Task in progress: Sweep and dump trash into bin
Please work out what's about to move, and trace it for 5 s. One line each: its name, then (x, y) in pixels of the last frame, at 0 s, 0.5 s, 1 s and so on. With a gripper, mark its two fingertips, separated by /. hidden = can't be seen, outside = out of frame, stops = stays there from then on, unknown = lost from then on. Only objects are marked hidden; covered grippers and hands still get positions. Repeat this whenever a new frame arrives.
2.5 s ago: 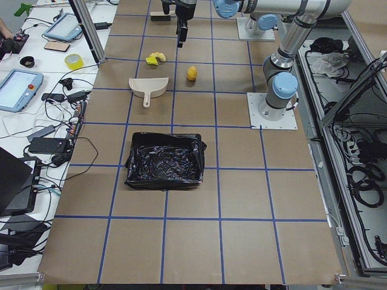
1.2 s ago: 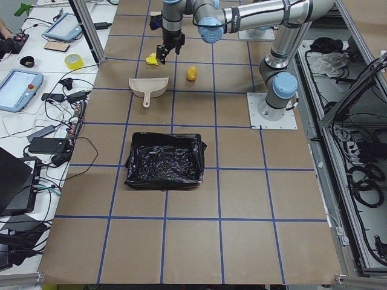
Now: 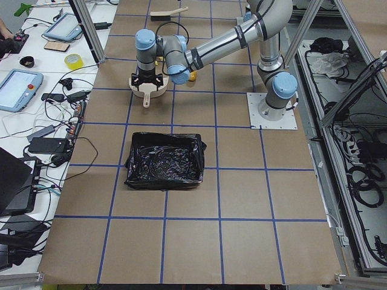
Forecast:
hand brush with black bristles: (164, 14) (164, 14) (164, 14) (164, 14) (164, 14) (163, 14) (161, 13) (160, 19) (158, 28) (156, 37) hidden
robot's left gripper: (140, 90)/(157, 90) (141, 95)/(157, 94) (138, 96)/(154, 94) (142, 101)/(158, 98) (141, 103)/(157, 100) (142, 103)/(156, 101) (145, 103)/(152, 102) (146, 101)/(152, 100) (148, 99)/(154, 99) stops
robot's right gripper: (179, 2)/outside (178, 9)/(177, 2) (178, 15)/(178, 8) (179, 16)/(179, 11) (182, 17)/(181, 13) (182, 16)/(182, 14) (180, 14)/(180, 12) (177, 22)/(177, 20) (176, 32)/(176, 30) (175, 41)/(175, 38) (175, 48)/(175, 46)

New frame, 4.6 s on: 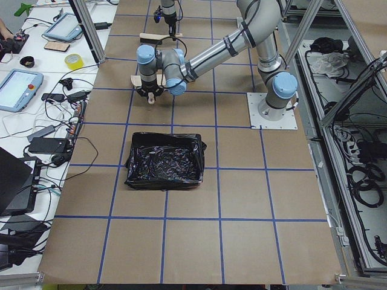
beige dustpan: (151, 85) (151, 84) (152, 84) (152, 83) (152, 83) (152, 83) (152, 83) (157, 84) (170, 89) (182, 94) (184, 93)
yellow and green sponge piece: hidden hidden hidden hidden hidden (156, 79) (157, 80) (162, 82) (175, 87) (187, 92) (189, 92)
pale yellow curved food piece: hidden hidden hidden hidden (158, 72) (159, 75) (159, 76) (164, 79) (178, 85) (191, 90) (193, 89)
robot's left gripper: (149, 100)/(155, 100) (149, 98)/(155, 98) (150, 98)/(156, 98) (150, 97)/(156, 97) (150, 97)/(156, 97) (150, 97)/(156, 97) (149, 96)/(155, 96) (150, 100)/(156, 101) (159, 107)/(165, 107) (177, 108)/(183, 108) (182, 107)/(187, 107)
robot's right gripper: (175, 42)/(175, 40) (175, 50)/(176, 47) (176, 57)/(177, 54) (176, 65)/(177, 63) (172, 74)/(174, 72) (175, 79)/(177, 76) (176, 70)/(177, 68) (177, 51)/(178, 49) (193, 52)/(195, 50) (208, 62)/(208, 59) (211, 67)/(211, 64)

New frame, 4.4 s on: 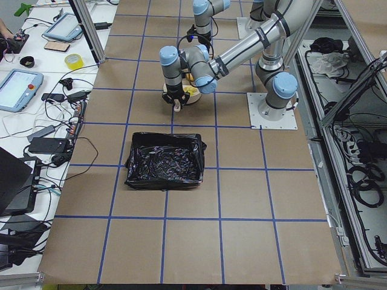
beige dustpan: (182, 94) (184, 93) (186, 93) (185, 91) (182, 90) (180, 89) (174, 84) (166, 88) (161, 98) (167, 120) (174, 143)
hand brush with black bristles: hidden hidden hidden hidden hidden (178, 52) (172, 33) (166, 18) (162, 7) stops
orange-yellow toy potato: (192, 74) (191, 76) (191, 79) (190, 79) (189, 78) (187, 77) hidden hidden (161, 84) (166, 106) (171, 128)
yellow and green sponge piece: (186, 92) (189, 92) (192, 91) (191, 90) (189, 89) (187, 88) (183, 84) hidden hidden hidden (192, 147)
pale yellow curved food piece: (190, 90) (192, 89) (194, 89) (193, 88) (192, 87) (190, 86) (185, 82) (174, 88) (167, 98) (174, 118) (181, 138)
robot's left gripper: (175, 108)/(181, 108) (182, 107)/(188, 107) (181, 107)/(187, 106) (181, 106)/(186, 106) (180, 106)/(186, 106) (176, 103)/(182, 104) (173, 103)/(179, 103) (167, 107)/(173, 106) (174, 126)/(180, 123) (188, 148)/(194, 144) (203, 169)/(209, 163)
robot's right gripper: (207, 61)/(208, 59) (211, 67)/(212, 64) (208, 74)/(208, 71) (203, 80)/(203, 78) (202, 78)/(203, 75) (200, 67)/(201, 64) (193, 40)/(194, 37) (185, 20)/(186, 17) (181, 9)/(181, 7) (180, 12)/(180, 9) (180, 12)/(180, 10)

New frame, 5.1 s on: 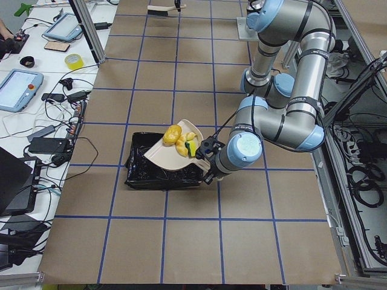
beige dustpan: (176, 150) (184, 162) (187, 171) (182, 172) (181, 168) (180, 164) (166, 130) (152, 96) (144, 81) (142, 84) (144, 86)
orange-yellow toy potato: (172, 135) (180, 146) (185, 152) (182, 149) (179, 149) (175, 149) stops
yellow and green sponge piece: (192, 147) (195, 158) (194, 166) (187, 169) hidden hidden hidden (188, 167) stops
pale yellow curved food piece: (183, 144) (189, 155) (190, 162) (182, 161) hidden hidden hidden (172, 172) stops
robot's left gripper: (208, 175)/(213, 169) (217, 184)/(222, 178) (214, 188)/(221, 182) (199, 184)/(207, 179) (192, 179)/(200, 175) (182, 172)/(191, 169) (161, 140)/(169, 139) (140, 107)/(148, 108) (138, 95)/(145, 95) (137, 99)/(144, 100) (140, 104)/(146, 105)
robot's right gripper: (180, 13)/(180, 11) (180, 14)/(180, 12) (180, 15)/(180, 13) (180, 17)/(181, 15) (180, 17)/(181, 15) (180, 17)/(181, 15) (181, 17)/(181, 15) (181, 17)/(181, 15) (180, 17)/(180, 14) (179, 16)/(180, 9) (178, 6)/outside

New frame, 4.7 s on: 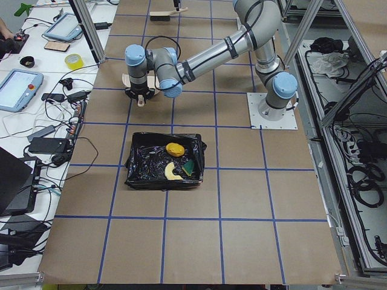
beige dustpan: (141, 85) (146, 87) (150, 89) stops
robot's left gripper: (139, 102)/(145, 102) (141, 105)/(147, 105) (144, 105)/(150, 105) (143, 104)/(154, 104) (140, 90)/(157, 90) (145, 66)/(161, 62) (158, 51)/(167, 41) (174, 47)/(176, 34) (180, 51)/(181, 38) (183, 54)/(183, 40) (184, 54)/(182, 41)
robot's right gripper: (178, 13)/(179, 5) (178, 2)/outside (178, 2)/outside (180, 3)/outside outside outside stops

